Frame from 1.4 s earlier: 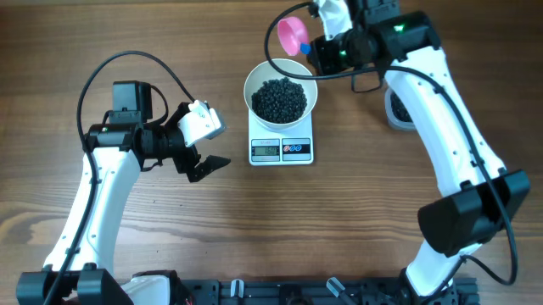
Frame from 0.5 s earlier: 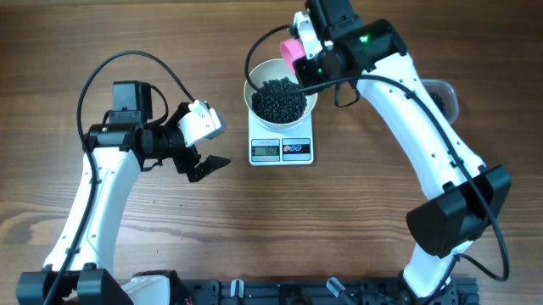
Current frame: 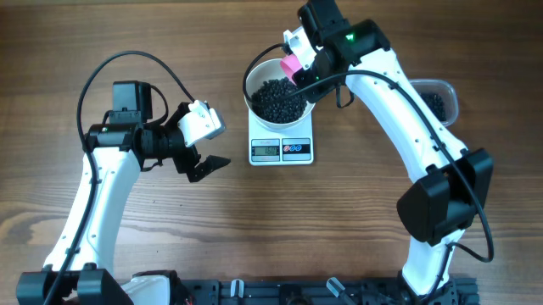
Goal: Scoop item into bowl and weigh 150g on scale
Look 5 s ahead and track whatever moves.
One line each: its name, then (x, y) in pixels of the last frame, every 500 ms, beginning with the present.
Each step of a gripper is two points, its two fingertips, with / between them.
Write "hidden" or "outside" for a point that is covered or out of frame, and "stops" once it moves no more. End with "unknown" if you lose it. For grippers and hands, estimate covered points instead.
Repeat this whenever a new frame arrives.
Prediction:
pink scoop with blue handle: (294, 69) (288, 76) (283, 82) (278, 88) (280, 82) (282, 78) (286, 77) stops
right gripper: (295, 80)/(300, 74) (296, 85)/(299, 79) (296, 90)/(299, 84) (296, 96)/(299, 89) (299, 90)/(302, 84) (302, 87)/(305, 81) (304, 86)/(307, 79) (305, 85)/(309, 78) (304, 86)/(306, 80) (302, 86)/(305, 80) (298, 87)/(300, 80)

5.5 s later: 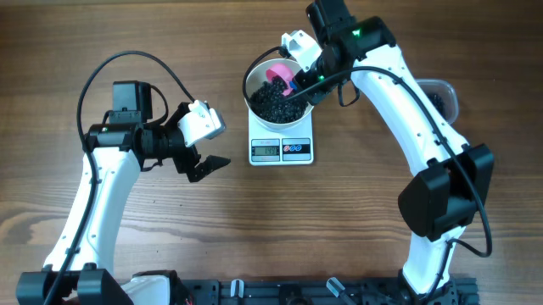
pink scoop with blue handle: (283, 80) (289, 68) (283, 67) (298, 52) (330, 25) (349, 15) (412, 44) (445, 91) (431, 98) (377, 73) (322, 48)
right gripper: (292, 89)/(295, 83) (307, 79)/(310, 72) (302, 77)/(305, 71) (318, 66)/(322, 59) (350, 45)/(355, 37) (365, 35)/(371, 28) (427, 64)/(434, 56) (457, 101)/(462, 94) (434, 99)/(436, 93) (385, 81)/(388, 74) (336, 62)/(340, 55)

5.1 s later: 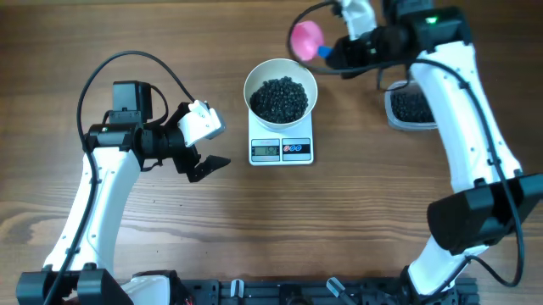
pink scoop with blue handle: (311, 43) (282, 78) (284, 80) (282, 86) (268, 93) (275, 90) (283, 75) (308, 64) (347, 60) (388, 66) (434, 89)
right gripper: (326, 58)/(331, 51) (294, 88)/(297, 82) (292, 87)/(295, 81) (288, 91)/(291, 86) (275, 99)/(278, 94) (285, 97)/(288, 91) (298, 86)/(302, 79) (326, 78)/(330, 71) (365, 75)/(370, 67) (405, 81)/(411, 73) (446, 100)/(451, 93)

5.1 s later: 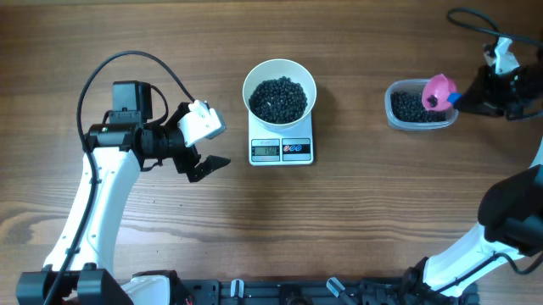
pink scoop with blue handle: (443, 94) (445, 107) (434, 103) (427, 112) stops
right gripper: (454, 104)/(459, 97) (441, 107)/(444, 102) (436, 105)/(439, 100) (430, 112)/(447, 118) (435, 94)/(469, 127) (466, 71)/(483, 114) (481, 91)/(503, 122) (472, 115)/(521, 135) (454, 131)/(499, 150) (437, 147)/(476, 165) (437, 147)/(476, 165)

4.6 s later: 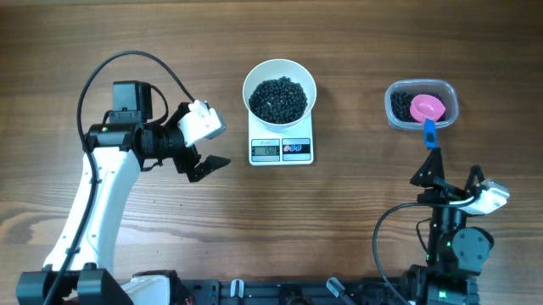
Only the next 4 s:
left gripper: (207, 103)/(230, 160) (207, 104)/(229, 161) (204, 107)/(226, 163) (165, 126)/(204, 163) (112, 148)/(170, 154) (106, 158)/(160, 153) (107, 166)/(158, 158) stops

